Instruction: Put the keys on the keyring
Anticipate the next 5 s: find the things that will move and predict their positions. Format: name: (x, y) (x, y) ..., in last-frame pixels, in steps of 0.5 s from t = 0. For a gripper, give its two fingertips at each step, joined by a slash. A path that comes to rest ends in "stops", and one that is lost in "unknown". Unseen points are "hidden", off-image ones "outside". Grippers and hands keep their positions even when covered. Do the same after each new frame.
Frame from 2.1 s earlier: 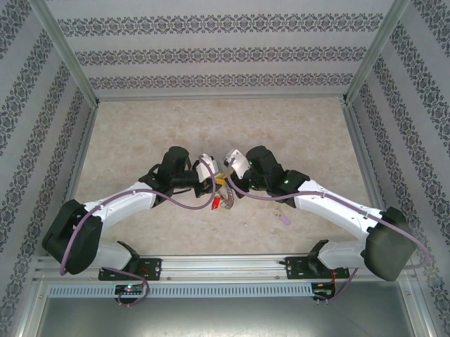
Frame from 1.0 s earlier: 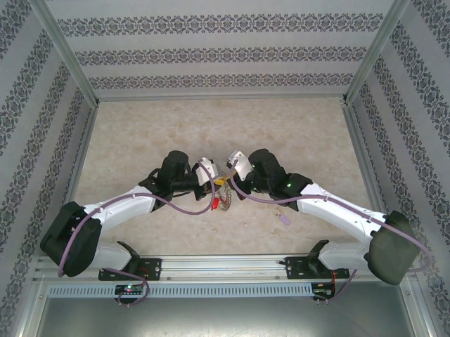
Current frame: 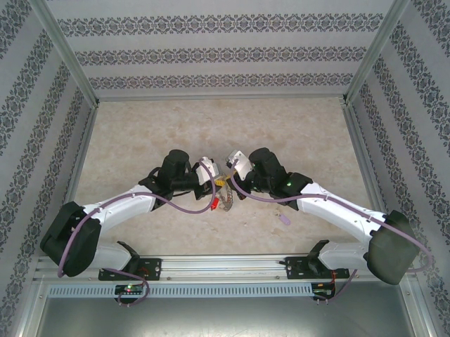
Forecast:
key with red tag: (214, 204) (214, 204) (215, 203) (220, 203) (223, 204) stops

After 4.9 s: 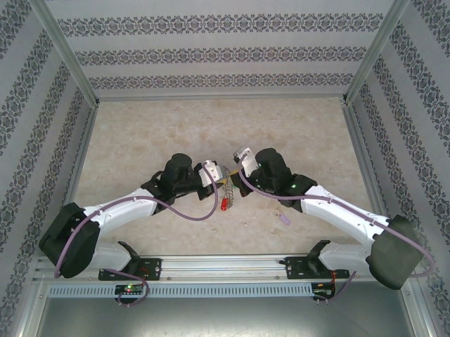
metal disc with keyrings: (226, 187) (226, 187) (226, 187) (226, 187) (226, 188) (228, 193) (231, 198) (232, 201) stops
key with red tag: (224, 204) (224, 204) (223, 202) (221, 201) (222, 201) (214, 202) (208, 202) (209, 201) hidden (210, 197) hidden
key with green tag: (233, 186) (233, 187) (235, 184) (237, 181) hidden hidden hidden (259, 213) stops
robot's left gripper: (226, 179)/(226, 179) (225, 179)/(226, 180) (225, 180)/(225, 180) (226, 180)/(226, 180) (227, 182)/(227, 182) (224, 176)/(227, 185) (216, 171)/(222, 181) (204, 172)/(215, 178) (203, 196)/(215, 196) (204, 210)/(214, 207) (210, 207)/(216, 206)
robot's right gripper: (231, 175)/(232, 175) (231, 176)/(231, 176) (232, 177)/(232, 177) (230, 174)/(231, 174) (227, 177)/(228, 177) (241, 178)/(242, 178) (251, 197)/(252, 197) (262, 198)/(269, 199) (247, 192)/(255, 193) (242, 195)/(248, 195) (239, 197)/(243, 198)

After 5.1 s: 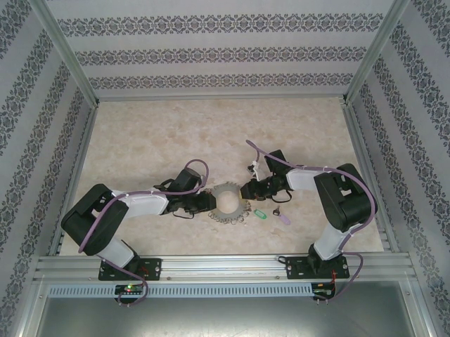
metal disc with keyrings: (228, 202) (228, 182) (228, 163) (228, 158) (227, 158) (221, 153) (217, 154) stops
key with green tag: (259, 213) (253, 195) (247, 178) (246, 175) (245, 175) (238, 172) (232, 171) stops
robot's left gripper: (210, 207)/(216, 206) (206, 195)/(216, 194) (188, 158)/(204, 155) (206, 150)/(215, 151) (213, 152)/(214, 152) (206, 146)/(207, 148) (204, 146)/(205, 148) stops
robot's right gripper: (239, 197)/(243, 197) (241, 187)/(242, 187) (247, 158)/(248, 158) (246, 154)/(247, 154) (244, 152)/(244, 152) (260, 145)/(266, 143) (251, 178)/(253, 174) (235, 179)/(236, 177) (230, 177)/(231, 175) (226, 176)/(227, 173) (230, 171)/(232, 168)

